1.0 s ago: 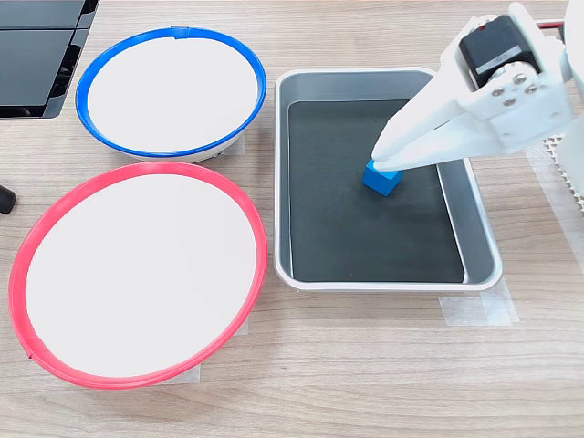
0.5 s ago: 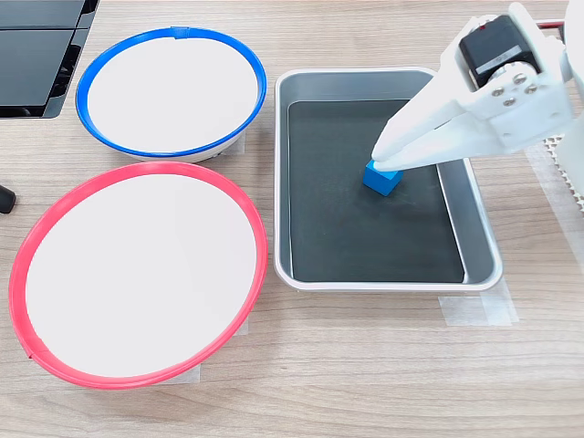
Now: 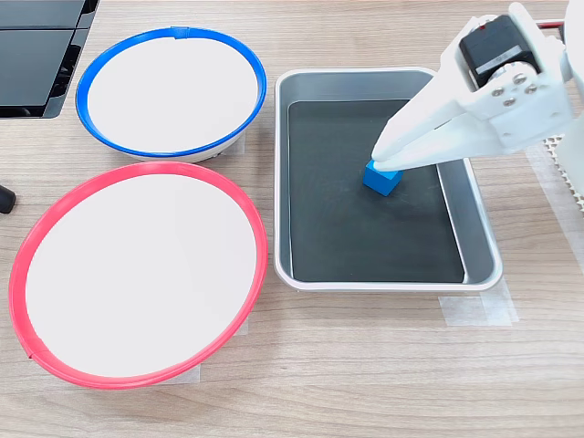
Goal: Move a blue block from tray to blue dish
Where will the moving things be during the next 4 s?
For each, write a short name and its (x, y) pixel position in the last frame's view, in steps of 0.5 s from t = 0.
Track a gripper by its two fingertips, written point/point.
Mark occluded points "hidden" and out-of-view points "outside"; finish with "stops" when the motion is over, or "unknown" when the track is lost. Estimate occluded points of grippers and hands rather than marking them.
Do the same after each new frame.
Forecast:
blue block: (384, 175) (384, 175) (384, 175) (384, 175) (341, 112) (207, 88) (171, 98) (166, 115) (162, 125)
white robot gripper: (375, 168)/(373, 157) (372, 175)/(379, 159) (370, 181)/(385, 161) (367, 188)/(391, 163) (322, 128)/(346, 104) (188, 99)/(210, 79) (228, 110)/(242, 93) (316, 128)/(321, 115) (370, 140)/(369, 129)

